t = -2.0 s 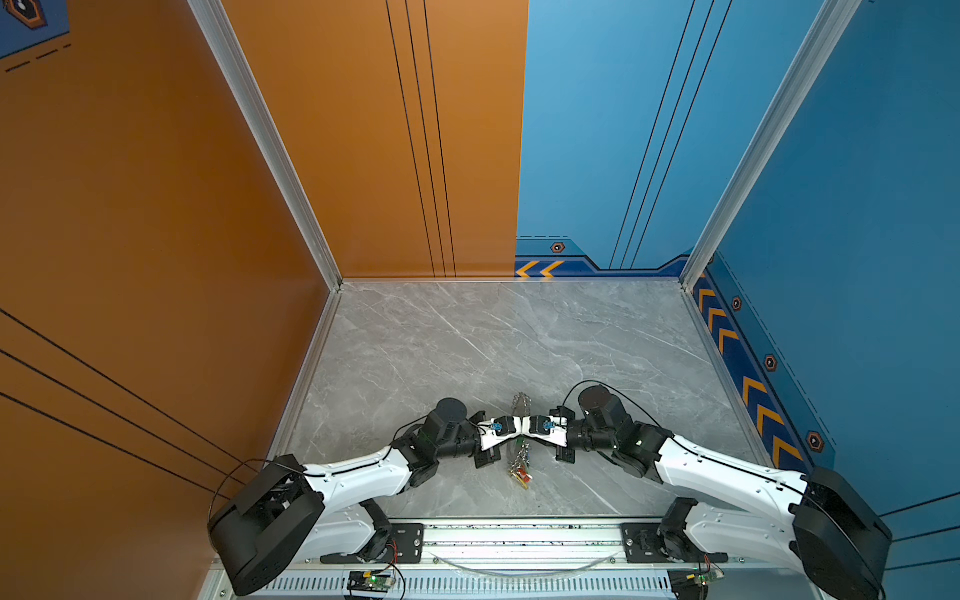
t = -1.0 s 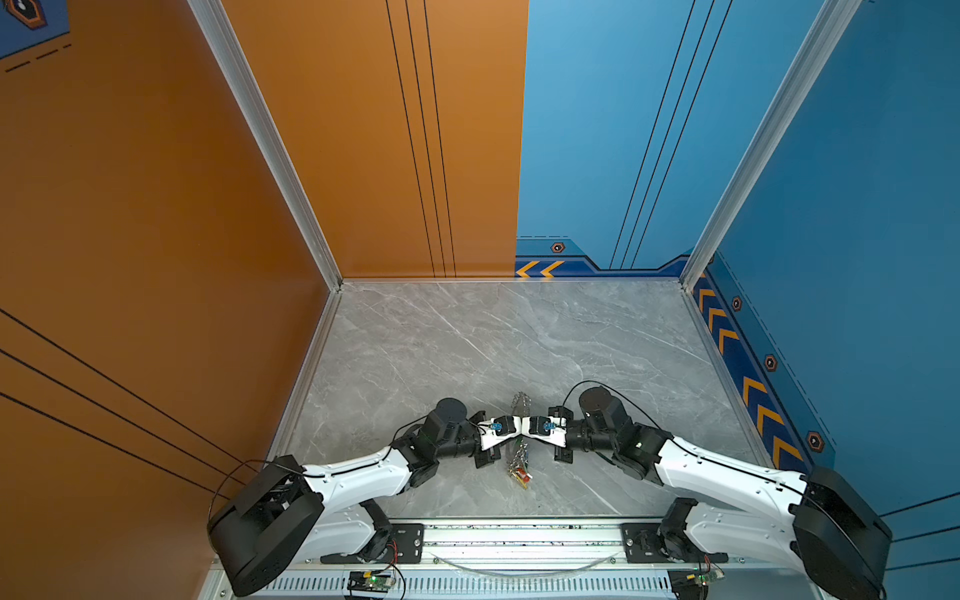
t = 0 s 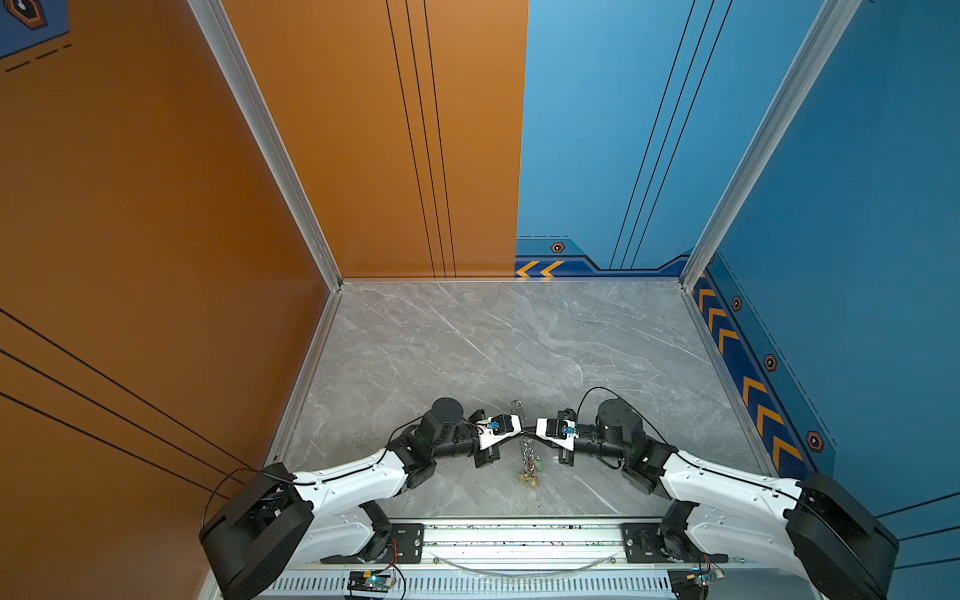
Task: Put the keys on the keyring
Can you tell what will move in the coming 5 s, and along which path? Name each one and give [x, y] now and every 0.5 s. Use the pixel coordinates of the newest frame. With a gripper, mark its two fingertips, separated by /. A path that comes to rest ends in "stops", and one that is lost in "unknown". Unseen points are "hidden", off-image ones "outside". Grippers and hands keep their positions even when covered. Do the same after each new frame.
robot's left gripper: [520, 433]/[521, 433] [519, 433]/[520, 434] [519, 434]/[519, 434] [520, 431]/[520, 434] [519, 425]/[520, 431] [517, 421]/[519, 429] [519, 428]/[519, 429] [518, 433]/[518, 433] [518, 434]/[518, 434] [514, 417]/[516, 423] [485, 381]/[497, 391]
robot's right gripper: [524, 434]/[524, 430] [526, 435]/[527, 427] [521, 437]/[522, 432] [525, 431]/[525, 430] [528, 425]/[528, 424] [525, 427]/[526, 426] [523, 429]/[523, 428] [525, 432]/[526, 425] [521, 434]/[521, 432] [529, 425]/[530, 424] [535, 411]/[535, 410]

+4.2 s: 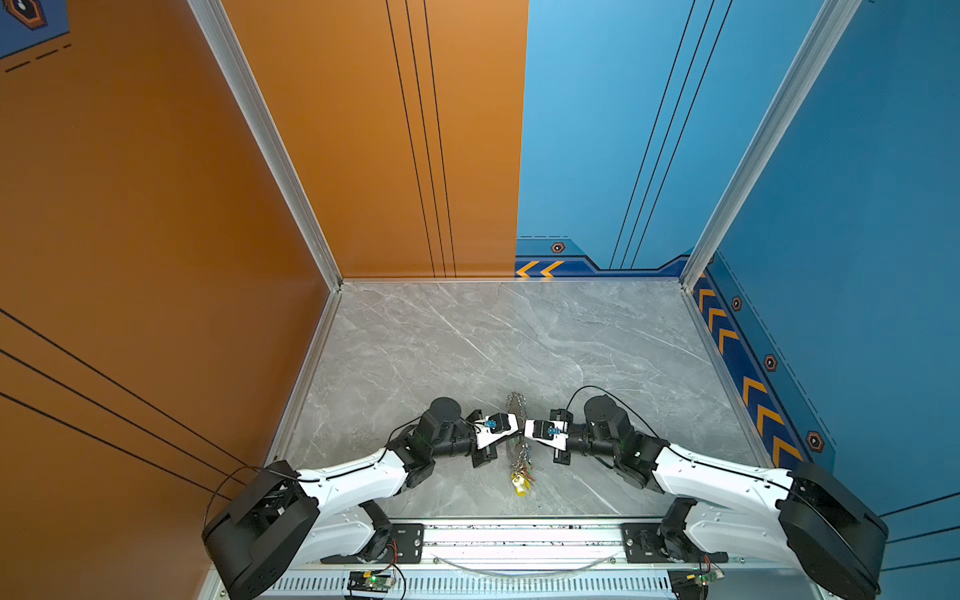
large metal keyring with coloured key tags: [519, 441] [520, 429] [521, 418] [522, 406] [512, 409] [504, 412] [505, 411] [496, 400] [493, 385] [506, 366] [496, 352]
robot's left gripper: [518, 434]/[518, 434] [503, 400]/[511, 413] [476, 377]/[491, 382] [486, 395]/[498, 390] [497, 410]/[507, 401] [508, 420]/[514, 413] [509, 418]/[512, 415] [482, 396]/[488, 396] [463, 366]/[470, 369] [492, 346]/[492, 351] [482, 313]/[484, 317]
robot's right gripper: [521, 433]/[521, 432] [530, 421]/[531, 420] [534, 405]/[534, 404] [523, 400]/[523, 399] [508, 403]/[508, 402] [504, 402]/[504, 401] [506, 402]/[506, 401] [514, 405]/[515, 403] [520, 424]/[525, 406] [567, 385]/[579, 374] [568, 385]/[579, 375]

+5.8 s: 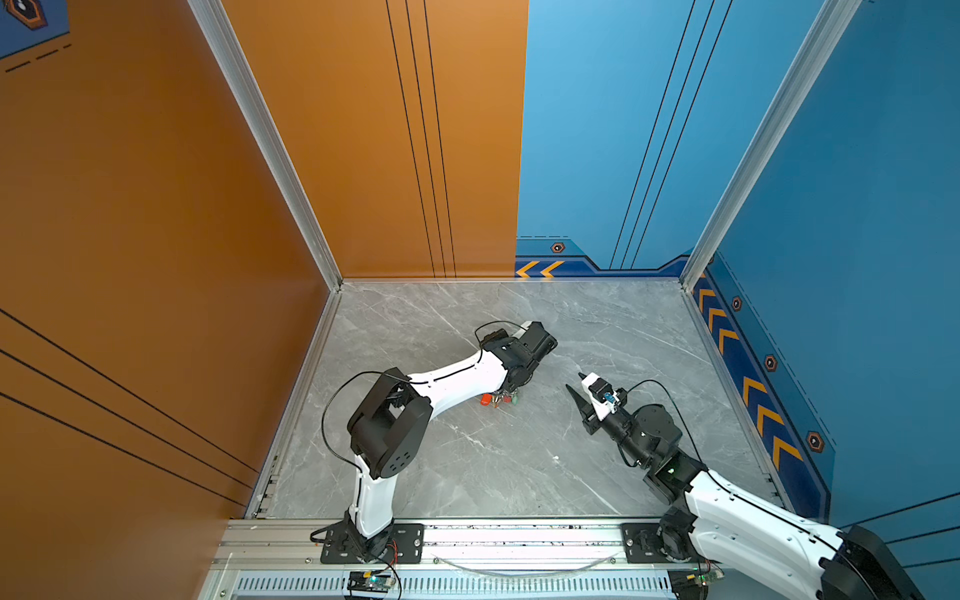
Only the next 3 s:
large metal keyring with coloured key tags: [498, 375] [473, 369] [457, 361] stops
robot's left gripper: [486, 336]/[489, 341] [447, 340]/[451, 344] [424, 335]/[434, 343] [395, 330]/[415, 334] [361, 362]/[398, 355] stops
robot's right gripper: [567, 385]/[579, 375] [567, 386]/[579, 375] [567, 386]/[579, 375] [577, 381]/[594, 371] [635, 366]/[661, 366] [625, 375]/[652, 374] [617, 359]/[645, 357]

